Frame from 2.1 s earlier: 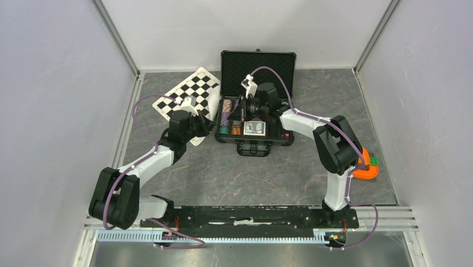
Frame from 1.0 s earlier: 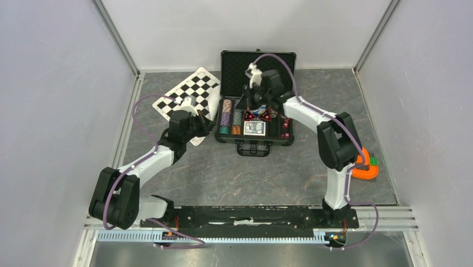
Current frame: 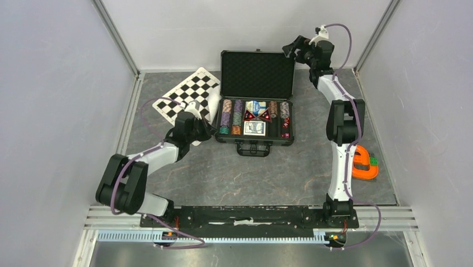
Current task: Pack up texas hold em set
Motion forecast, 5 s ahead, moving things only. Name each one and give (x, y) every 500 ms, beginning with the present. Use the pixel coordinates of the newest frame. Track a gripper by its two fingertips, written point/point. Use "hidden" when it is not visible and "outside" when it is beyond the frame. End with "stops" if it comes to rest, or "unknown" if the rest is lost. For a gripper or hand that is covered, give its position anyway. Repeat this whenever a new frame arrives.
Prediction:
black poker case: (256, 101) (255, 103) (254, 108) (247, 126) stops
robot's left gripper: (217, 130)/(217, 130) (214, 119)/(214, 119) (212, 114)/(212, 114) (211, 114)/(211, 114) (210, 112)/(210, 112) (212, 116)/(212, 116) (208, 111)/(208, 111) (194, 107)/(194, 107) (212, 117)/(212, 117) (212, 116)/(212, 116) (199, 106)/(199, 106)
robot's right gripper: (284, 48)/(298, 51) (281, 58)/(289, 60) (284, 76)/(292, 74) (280, 102)/(284, 97) (261, 128)/(267, 125) (255, 130)/(255, 130) (254, 130)/(254, 130) (258, 131)/(258, 131) stops

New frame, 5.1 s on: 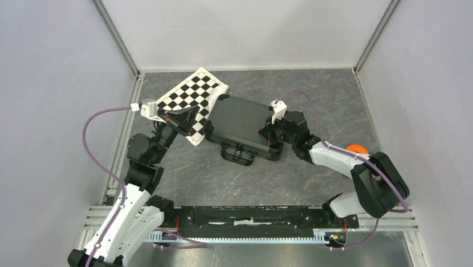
robot's left gripper: (199, 106)/(199, 106) (209, 113)/(209, 113) (199, 104)/(199, 104) (202, 107)/(202, 107) (208, 112)/(208, 112) (210, 115)/(210, 115) (208, 111)/(208, 111) stops
robot's right gripper: (259, 132)/(259, 132) (259, 133)/(259, 133) (260, 134)/(260, 134) (263, 138)/(263, 138) (265, 137)/(265, 137) (260, 135)/(260, 135) (258, 138)/(258, 138) (258, 138)/(258, 138) (251, 142)/(254, 139) (245, 148)/(254, 136) (243, 148)/(254, 133)

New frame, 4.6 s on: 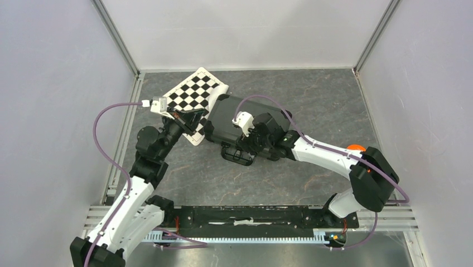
robot's left gripper: (203, 109)/(203, 109) (203, 109)/(203, 109) (205, 109)/(205, 109) (212, 116)/(212, 116) (218, 122)/(218, 122) (219, 121)/(219, 121) (219, 120)/(219, 120) (218, 122)/(218, 122) (216, 124)/(216, 124) (216, 123)/(216, 123) (215, 120)/(215, 120)
robot's right gripper: (244, 148)/(254, 135) (242, 149)/(254, 132) (240, 152)/(250, 135) (245, 147)/(252, 139) (250, 140)/(250, 139) (246, 154)/(249, 151) (243, 164)/(247, 160) (258, 162)/(276, 154) (271, 138)/(290, 139) (271, 133)/(285, 135) (272, 126)/(288, 125)

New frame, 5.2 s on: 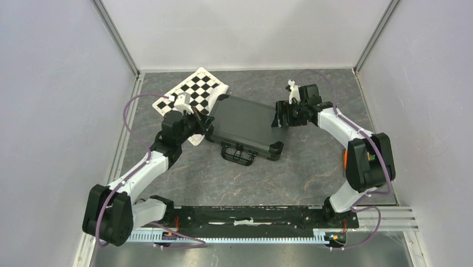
black poker case: (246, 128) (233, 124) stops
checkered chess mat: (191, 103) (181, 100) stops
robot's right gripper: (272, 126)/(287, 125) (256, 114)/(268, 108) (261, 111)/(274, 103) (245, 80)/(260, 74) (228, 89)/(241, 87) (227, 102)/(237, 95) (229, 108)/(237, 96) (241, 116)/(252, 105) (251, 163)/(252, 162) (237, 162)/(237, 162) (230, 162)/(230, 162)

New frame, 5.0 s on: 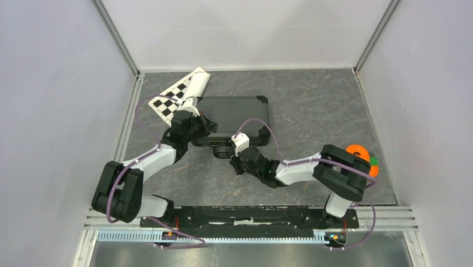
robot's left gripper: (217, 124)/(217, 124) (217, 123)/(217, 123) (217, 123)/(217, 123) (217, 123)/(217, 123) (217, 123)/(217, 123) (227, 133)/(240, 135) (230, 152)/(242, 152) (223, 153)/(235, 154) (217, 155)/(227, 155) (219, 158)/(230, 158) (222, 162)/(233, 163)
robot's right gripper: (230, 161)/(230, 161) (227, 155)/(227, 155) (227, 157)/(227, 157) (234, 157)/(238, 151) (231, 158)/(235, 150) (228, 155)/(230, 149) (232, 162)/(233, 157) (250, 167)/(255, 158) (261, 159)/(267, 151) (264, 134)/(272, 128) (250, 118)/(253, 117)

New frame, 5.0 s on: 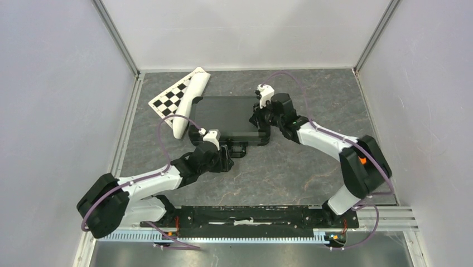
robot's left gripper: (222, 162)/(233, 163) (225, 161)/(235, 159) (222, 162)/(227, 157) (227, 160)/(230, 156) (229, 157)/(231, 153) (229, 154)/(230, 152) (229, 151)/(229, 151) (228, 148)/(228, 148) (229, 145)/(229, 145) (230, 139)/(230, 139) (230, 140)/(231, 138)
robot's right gripper: (250, 119)/(252, 118) (247, 120)/(247, 120) (247, 120)/(247, 120) (246, 121)/(246, 121) (247, 121)/(247, 121) (247, 121)/(247, 121) (247, 122)/(247, 122) (247, 123)/(247, 123) (247, 127)/(251, 124) (245, 125)/(245, 125) (245, 125)/(245, 125)

